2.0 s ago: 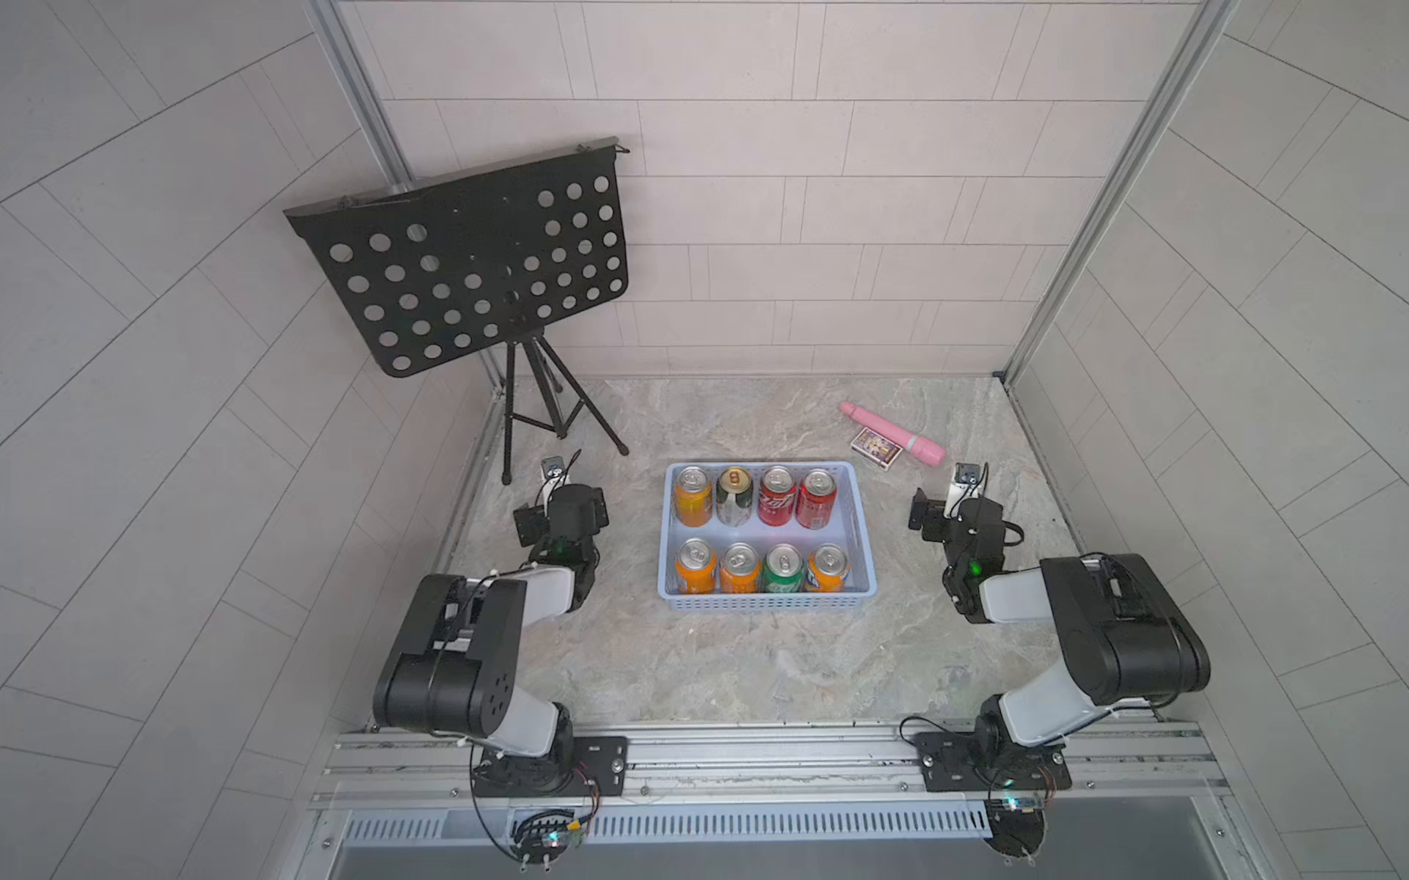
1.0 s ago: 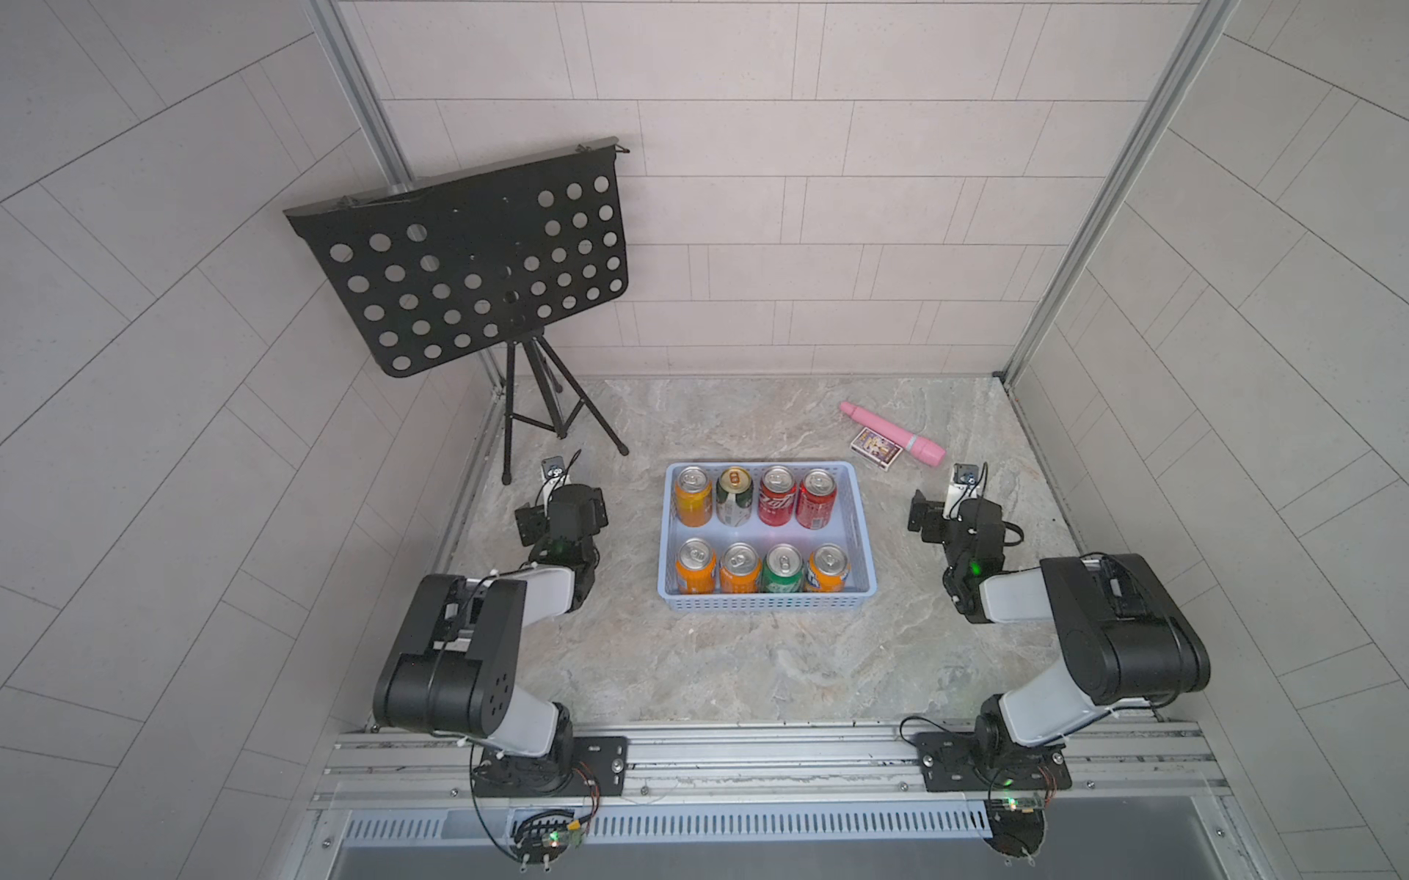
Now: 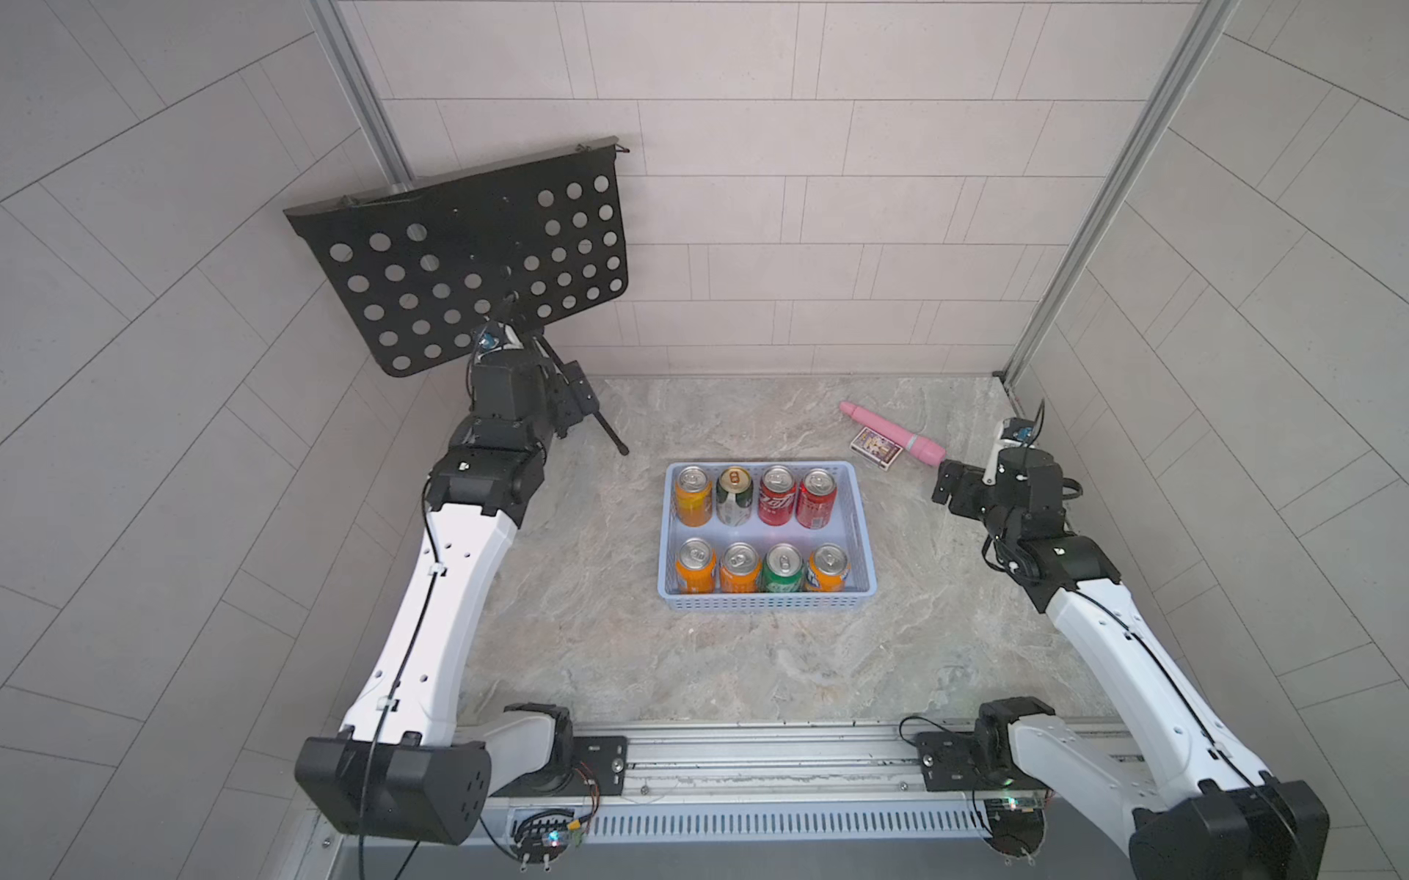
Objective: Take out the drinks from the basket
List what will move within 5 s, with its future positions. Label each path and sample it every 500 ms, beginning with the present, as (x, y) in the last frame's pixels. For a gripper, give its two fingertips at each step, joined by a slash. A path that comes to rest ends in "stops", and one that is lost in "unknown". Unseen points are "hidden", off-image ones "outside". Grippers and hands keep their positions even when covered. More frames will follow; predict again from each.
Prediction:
orange soda can: (828, 570) (828, 570) (828, 570) (828, 570) (828, 570) (828, 570) (828, 570) (831, 572) (831, 566) (831, 541) (841, 511)
left gripper: (559, 429)/(588, 394) (625, 416)/(614, 376) (655, 438)/(647, 398) (662, 446)/(654, 406) (661, 447)/(654, 407) (661, 447)/(654, 407) (661, 447)/(654, 407) (661, 447)/(654, 407) (665, 448)/(659, 409) (700, 461)/(698, 421) (743, 485)/(745, 445)
right gripper: (933, 499)/(942, 462) (878, 519)/(876, 477) (844, 539)/(840, 499) (828, 561)/(822, 521) (820, 576)/(812, 536) (815, 584)/(807, 544) (815, 590)/(806, 552) (822, 588)/(811, 552) (823, 578)/(814, 541) (824, 553)/(816, 515) (837, 524)/(830, 484)

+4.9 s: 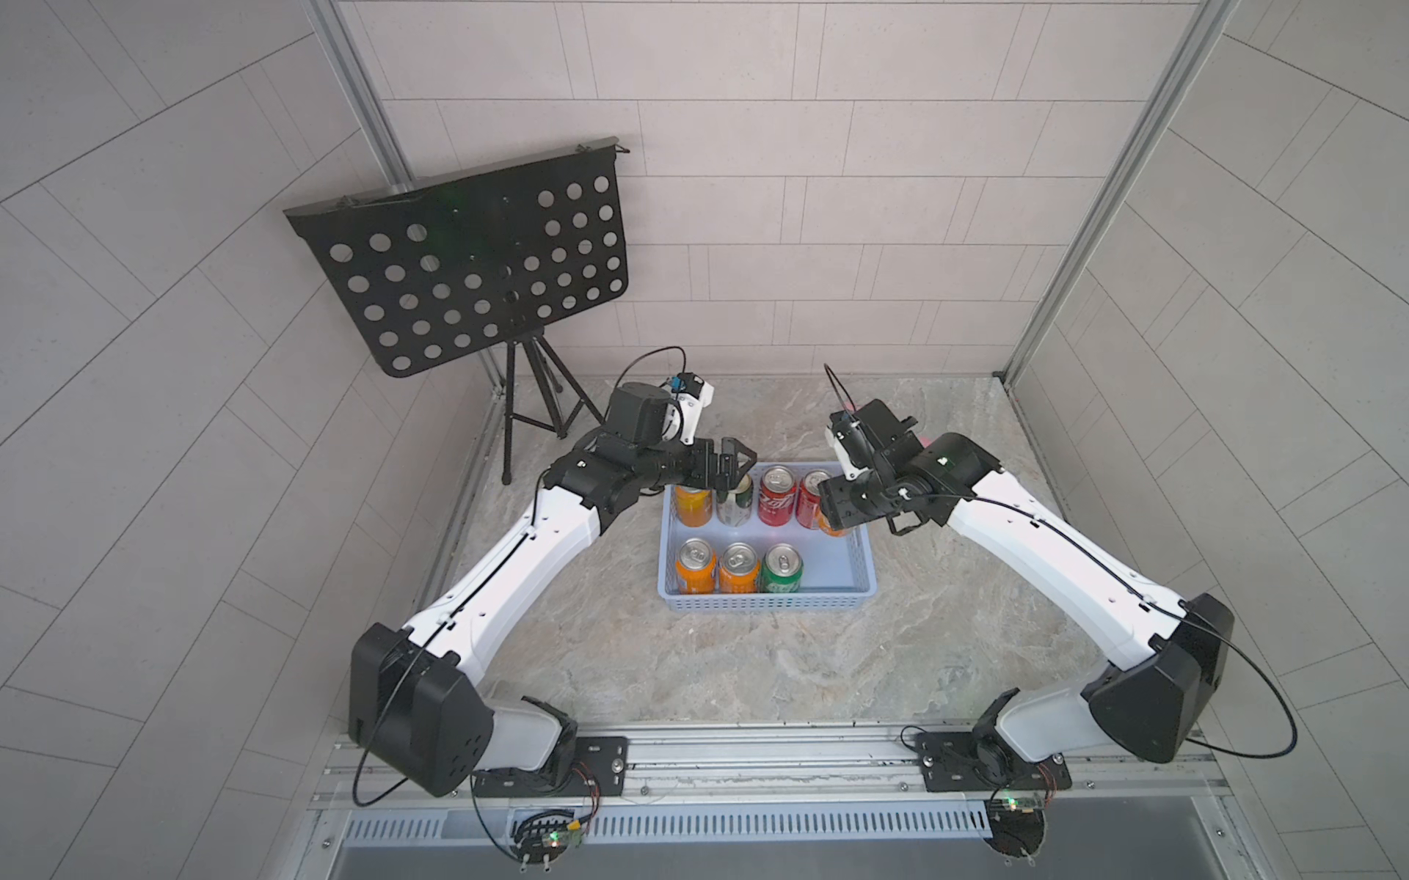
orange soda can: (834, 513) (887, 499) (914, 546) (905, 561) stops
left gripper: (742, 484)/(744, 444) (746, 493)/(751, 451) (748, 497)/(753, 455) (748, 499)/(753, 458) (748, 499)/(753, 458) (748, 499)/(753, 458) (747, 502)/(754, 461) (731, 505)/(739, 462) (701, 508)/(705, 462) (706, 506)/(708, 462) (716, 499)/(717, 458)
right gripper: (830, 526)/(823, 486) (881, 510)/(876, 469) (903, 552)/(900, 510) (896, 568)/(892, 526) (894, 579)/(892, 539) (892, 581)/(889, 539) (888, 575)/(888, 531) (893, 555)/(892, 511) (902, 538)/(898, 494) (899, 557)/(896, 511) (862, 502)/(860, 460)

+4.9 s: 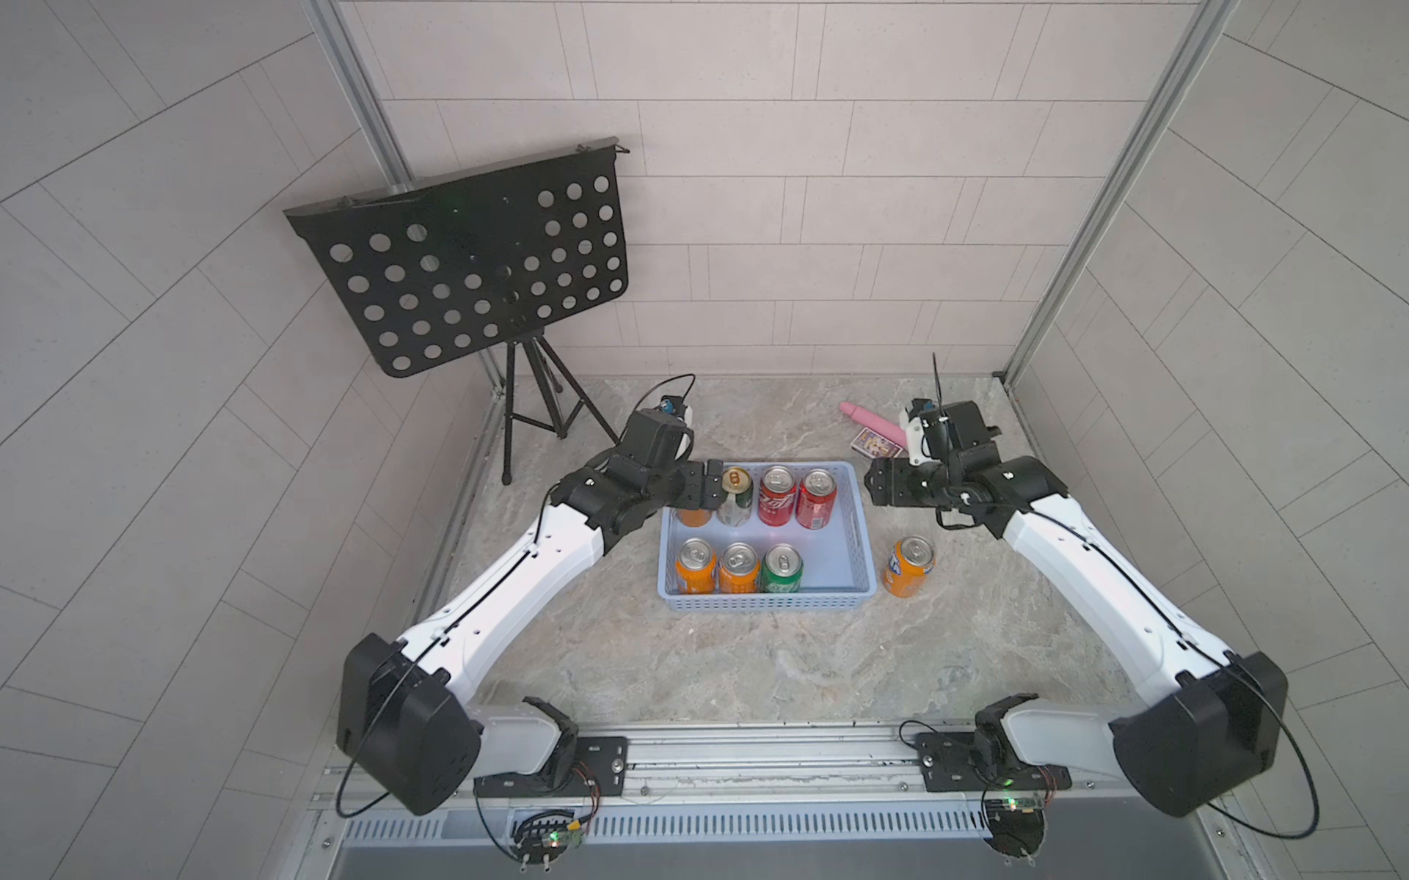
red cola can: (817, 497) (817, 497) (817, 497) (815, 499) (815, 499) (819, 485) (853, 457) (884, 480) (880, 495) stops
left gripper: (718, 506)/(720, 464) (709, 471)/(704, 431) (711, 462)/(704, 420) (711, 460)/(704, 419) (711, 460)/(704, 418) (711, 460)/(703, 418) (711, 460)/(704, 418) (708, 463)/(701, 423) stops
right gripper: (872, 504)/(870, 462) (823, 493)/(821, 453) (801, 499)/(797, 460) (803, 504)/(797, 466) (804, 506)/(797, 469) (812, 494)/(806, 457) (850, 471)/(845, 430) (871, 491)/(866, 451) (865, 504)/(860, 467) stops

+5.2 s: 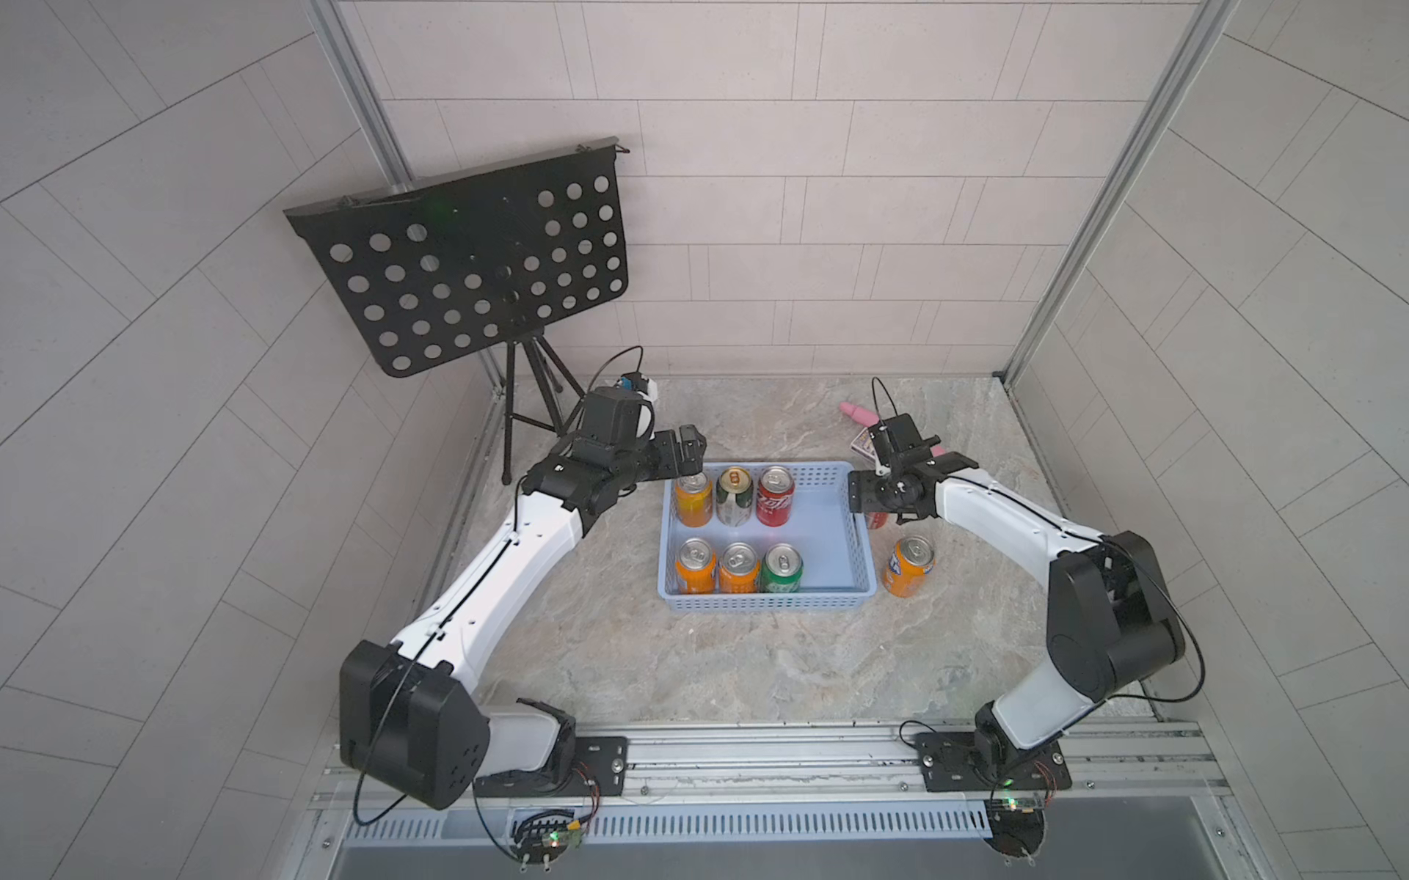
orange soda can: (907, 565) (907, 565) (907, 565) (904, 562) (898, 554) (891, 546) stops
left gripper: (700, 471)/(696, 427) (701, 472)/(697, 428) (702, 473)/(698, 429) (702, 473)/(698, 429) (701, 472)/(697, 428) (701, 471)/(696, 427) (696, 469)/(691, 425) (686, 462)/(678, 419) (680, 453)/(669, 411) stops
right gripper: (852, 510)/(852, 471) (874, 516)/(875, 473) (902, 544)/(904, 500) (895, 563)/(895, 520) (887, 553)/(886, 511) (879, 543)/(877, 502) (878, 527)/(876, 486) (868, 504)/(867, 461) (784, 482)/(779, 442) (774, 487)/(769, 448) (765, 492)/(759, 454)

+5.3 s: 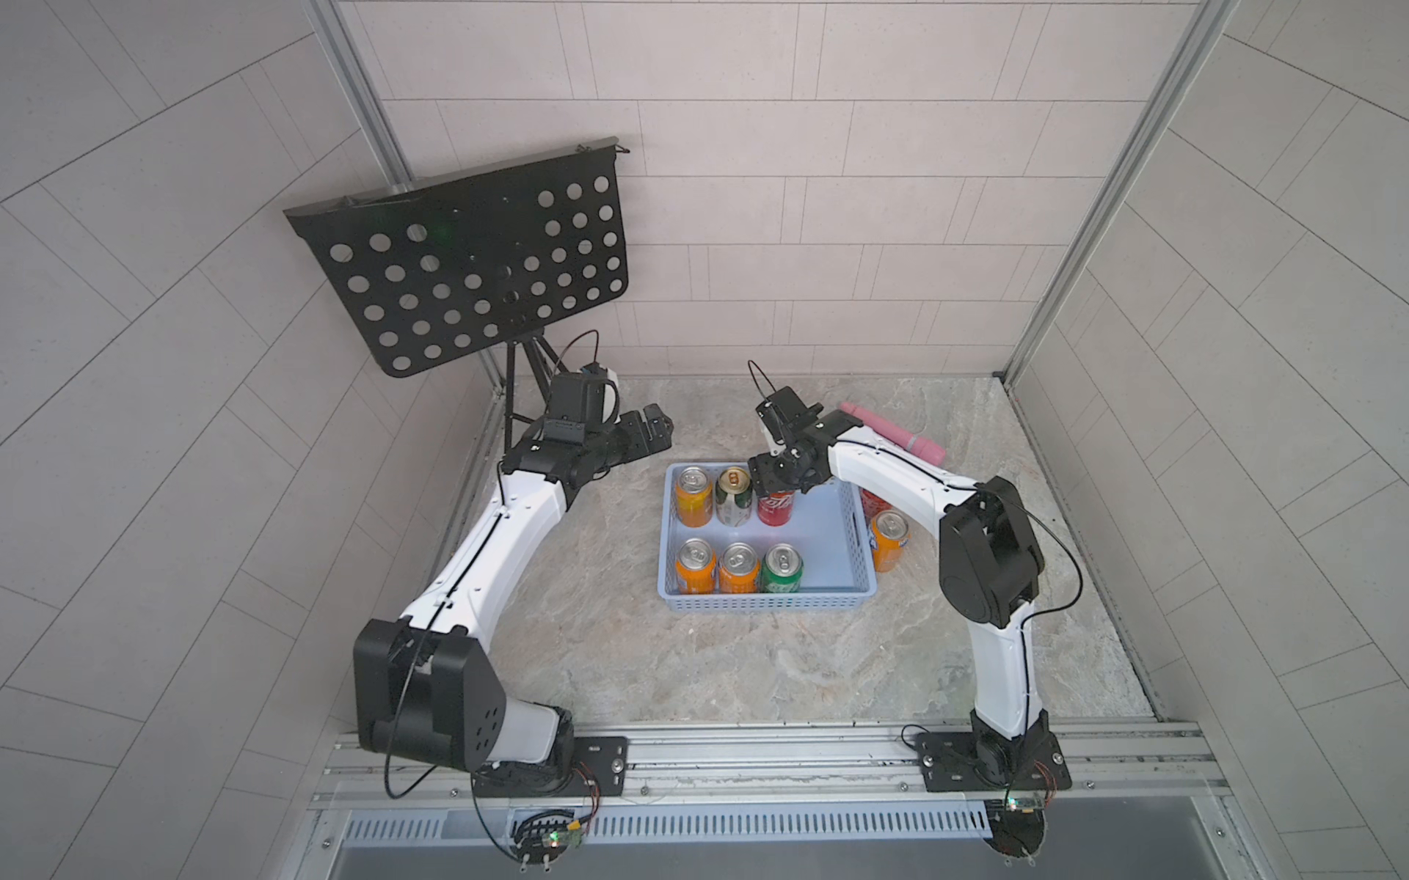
red cola can: (775, 495) (775, 495) (788, 493) (795, 466) (798, 438) (802, 435) (804, 443) (805, 447) (805, 451) (806, 453) hidden
left gripper: (669, 444)/(656, 407) (672, 444)/(658, 405) (678, 411)/(663, 372) (687, 403)/(669, 367) (699, 407)/(685, 369) (703, 409)/(690, 370) (700, 411)/(689, 372) (698, 411)/(686, 373) (696, 411)/(684, 374) (684, 423)/(672, 385) (667, 434)/(654, 396)
right gripper: (760, 495)/(753, 458) (762, 495)/(755, 460) (773, 488)/(766, 451) (779, 462)/(775, 422) (784, 431)/(780, 393) (786, 426)/(782, 390) (784, 433)/(780, 398) (786, 433)/(782, 396) (788, 433)/(785, 394) (783, 444)/(778, 403) (762, 466)/(754, 425)

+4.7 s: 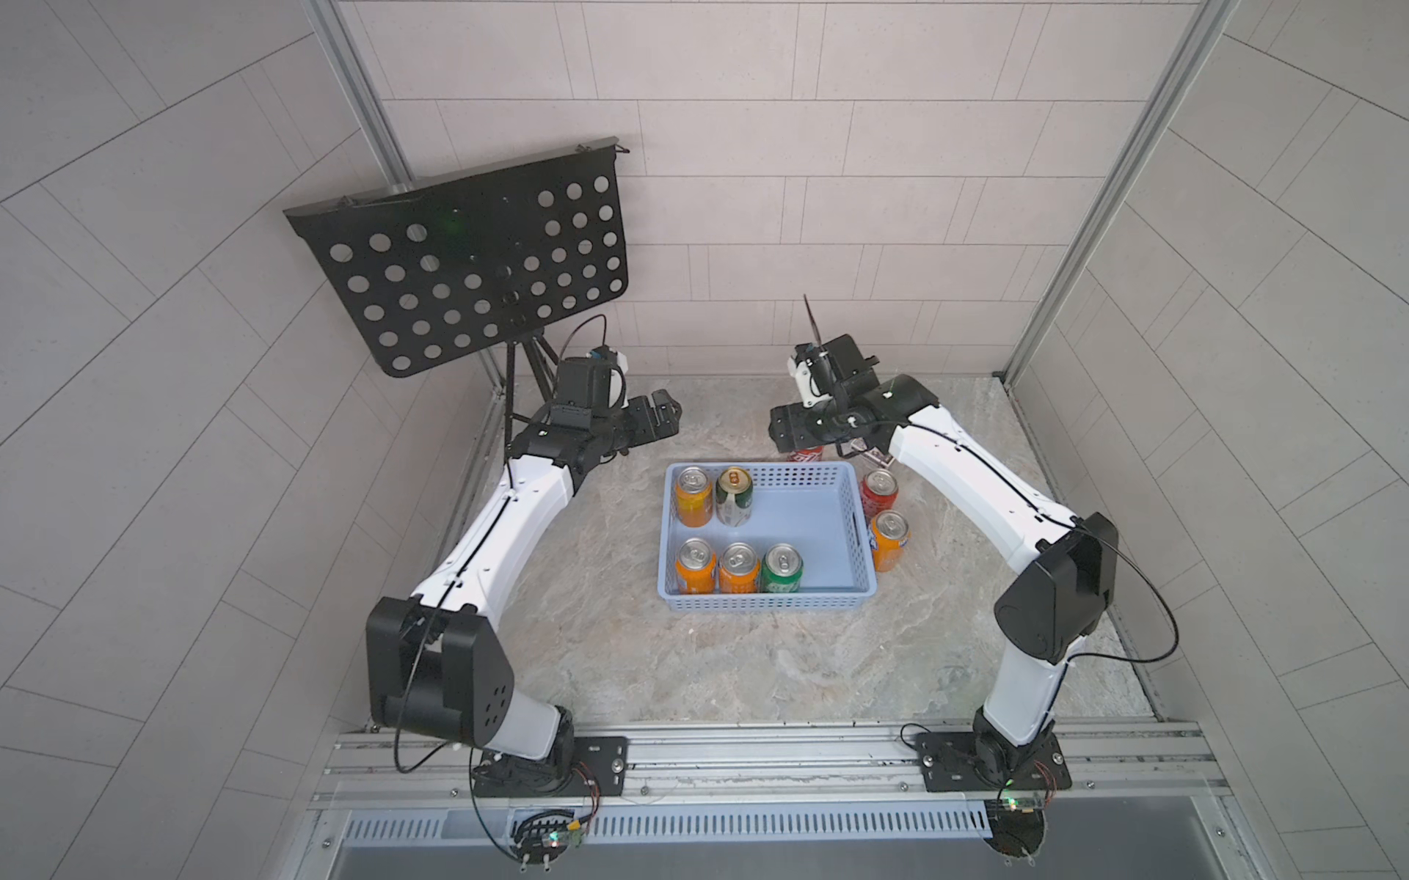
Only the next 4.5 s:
green and silver can: (733, 495) (733, 495) (733, 495) (734, 496) (737, 497) (744, 489) (746, 447) (759, 421) (765, 427) (762, 439)
left gripper: (676, 431)/(665, 392) (660, 437)/(647, 399) (645, 442)/(630, 407) (645, 441)/(630, 406) (645, 440)/(630, 404) (647, 439)/(631, 402) (660, 437)/(643, 401) (672, 443)/(657, 406) stops
right gripper: (779, 451)/(773, 409) (751, 475)/(742, 436) (722, 499)/(711, 462) (722, 504)/(711, 469) (726, 508)/(714, 475) (731, 500)/(718, 464) (731, 458)/(720, 420) (745, 433)/(736, 395) (753, 433)/(743, 398) (747, 445)/(738, 410)

